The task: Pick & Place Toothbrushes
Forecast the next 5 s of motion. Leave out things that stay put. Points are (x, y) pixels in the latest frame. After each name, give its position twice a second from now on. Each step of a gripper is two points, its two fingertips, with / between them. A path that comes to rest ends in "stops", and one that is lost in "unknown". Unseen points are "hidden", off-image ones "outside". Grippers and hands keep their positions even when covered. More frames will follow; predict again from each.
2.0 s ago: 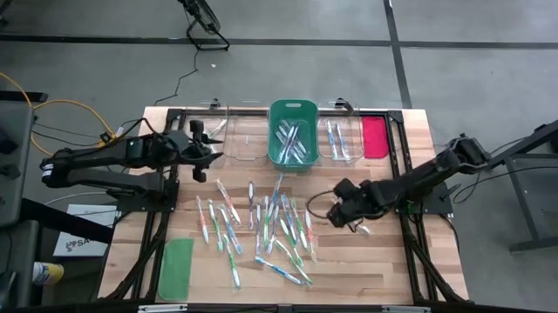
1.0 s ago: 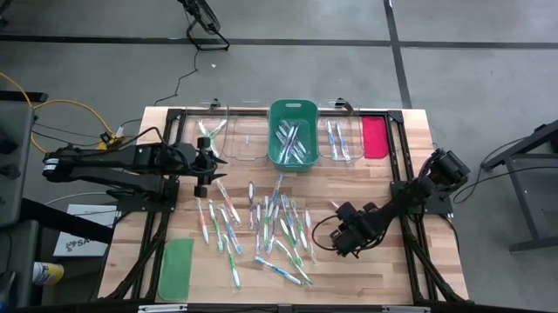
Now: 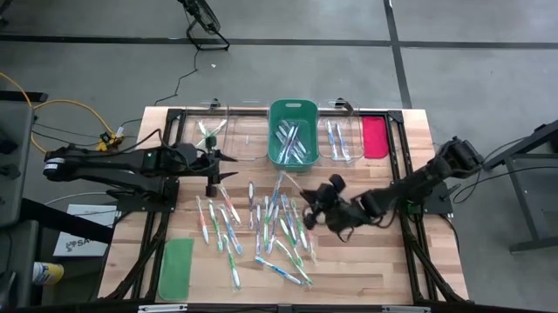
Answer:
orange wrapped toothbrush: (302, 190) (289, 184) (277, 178) (269, 174) (267, 172) (264, 169) (257, 163) (254, 162) (252, 144) (247, 124) (247, 125)
robot's left gripper: (238, 161)/(238, 171) (255, 169)/(255, 180) (261, 169)/(260, 179) (261, 168)/(259, 171) (260, 164)/(259, 162) (263, 165)/(261, 163) (262, 160)/(260, 159) (261, 159)/(261, 159) (252, 138)/(252, 139) (249, 130)/(249, 130) (247, 133)/(248, 135)
robot's right gripper: (300, 191)/(301, 190) (276, 174)/(277, 173) (270, 182)/(270, 181) (269, 179)/(270, 178) (268, 179)/(268, 179) (264, 180)/(264, 180) (260, 181)/(260, 180) (259, 183)/(261, 180) (273, 174)/(277, 164) (277, 171)/(283, 162) (277, 172)/(284, 162)

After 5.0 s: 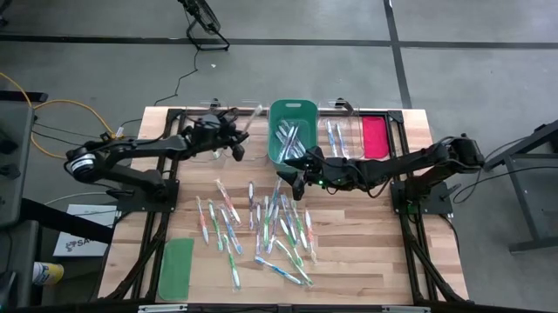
orange wrapped toothbrush: (247, 125) (245, 123) (251, 130) (250, 136) stops
orange wrapped toothbrush: (310, 235) (310, 235) (310, 235) (310, 235) (310, 235) (310, 235) (313, 234) (319, 228) (306, 211) (286, 183) (285, 180)
robot's left gripper: (247, 133)/(248, 135) (243, 130)/(244, 132) (241, 128)/(247, 135) (242, 124)/(248, 135) (241, 134)/(244, 148) (241, 136)/(244, 150) (241, 137)/(244, 151) (241, 138)/(243, 152) (243, 140)/(245, 154) (252, 148)/(253, 161) (259, 166)/(257, 178)
robot's right gripper: (277, 172)/(284, 162) (277, 172)/(284, 162) (278, 172)/(284, 162) (282, 180)/(289, 171) (306, 204)/(315, 197) (302, 223)/(311, 216) (305, 221)/(313, 216) (310, 219)/(311, 219) (295, 198)/(295, 198) (275, 169)/(276, 168) (273, 165)/(273, 165)

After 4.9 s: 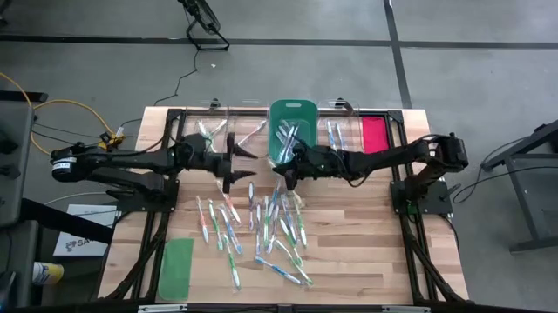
orange wrapped toothbrush: (285, 181) (283, 176) (281, 170) (281, 170) (280, 169) (271, 159) (252, 140) (242, 128) (246, 134) (250, 142) (250, 143)
robot's left gripper: (258, 160)/(256, 174) (264, 169)/(262, 174) (277, 174)/(274, 173) (282, 170)/(280, 169) (281, 170)/(281, 170) (271, 162)/(271, 162) (247, 139)/(247, 139) (243, 135)/(243, 135) (249, 129)/(246, 131) (253, 128)/(248, 134) (242, 123)/(241, 129)
robot's right gripper: (273, 168)/(274, 168) (270, 153)/(270, 153) (270, 151)/(270, 151) (269, 153)/(270, 153) (269, 155)/(270, 154) (281, 151)/(285, 145) (285, 162)/(289, 154) (286, 161)/(290, 153) (286, 163)/(291, 155) (289, 177)/(294, 169) (301, 190)/(308, 184)

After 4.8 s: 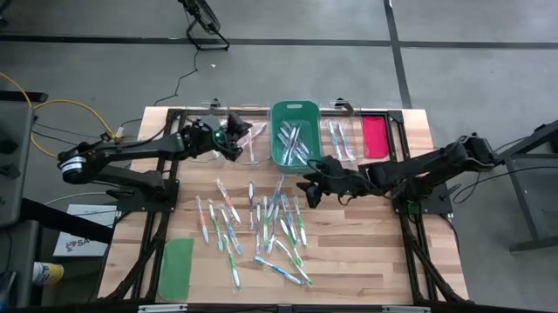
green wrapped toothbrush: (300, 221) (300, 221) (300, 221) (300, 220) (301, 217) (297, 204) (289, 187) (281, 172) (277, 166) stops
robot's left gripper: (251, 125)/(248, 130) (234, 138)/(234, 146) (230, 147)/(229, 154) (231, 150)/(229, 157) (231, 151)/(229, 159) (231, 151)/(230, 159) (239, 156)/(237, 164) (265, 165)/(262, 173) (276, 161)/(274, 169) stops
robot's right gripper: (297, 183)/(303, 177) (300, 202)/(308, 195) (297, 208)/(305, 202) (292, 202)/(300, 196) (291, 204)/(295, 201) (294, 201)/(294, 201) (282, 182)/(282, 182) (274, 158)/(274, 158) (270, 158)/(270, 158) stops

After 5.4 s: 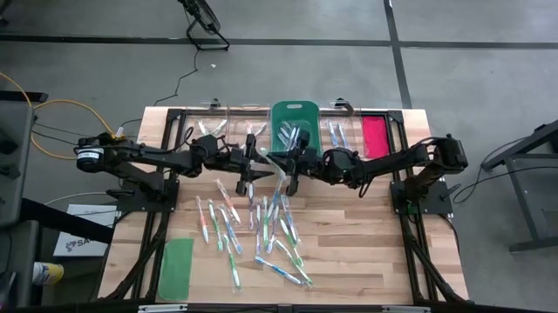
green wrapped toothbrush: (274, 164) (274, 164) (274, 165) (273, 165) (265, 160) (232, 138) (217, 135) (213, 136) stops
robot's left gripper: (276, 165)/(275, 173) (277, 162)/(276, 175) (277, 167)/(277, 170) (277, 170)/(277, 170) (267, 158)/(267, 159) (230, 129)/(230, 129) (214, 123)/(213, 124) (209, 127)/(206, 129) (208, 123)/(202, 128) (224, 129)/(221, 135) (229, 138)/(228, 146)
robot's right gripper: (267, 155)/(267, 155) (267, 156)/(267, 156) (267, 157)/(267, 156) (267, 159)/(267, 156) (282, 152)/(290, 139) (287, 164)/(296, 151) (287, 165)/(295, 152) (287, 166)/(295, 153) (289, 170)/(297, 159) (295, 195)/(303, 185) (286, 207)/(295, 199)

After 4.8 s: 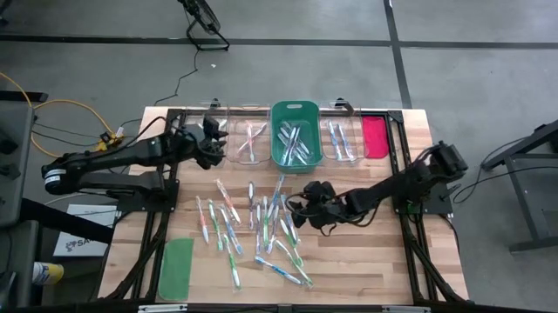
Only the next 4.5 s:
blue wrapped toothbrush: (289, 218) (289, 218) (289, 218) (289, 218) (293, 216) (308, 200) (328, 158) (339, 129) (340, 140) (340, 142)
robot's left gripper: (228, 134)/(226, 141) (229, 141)/(228, 149) (229, 142)/(229, 150) (229, 142)/(228, 151) (229, 143)/(229, 151) stops
robot's right gripper: (289, 202)/(298, 195) (287, 209)/(296, 201) (284, 204)/(292, 198) (284, 207)/(289, 203) (287, 205)/(287, 205) (301, 194)/(301, 194) (326, 148)/(326, 148) (340, 120)/(340, 120) stops

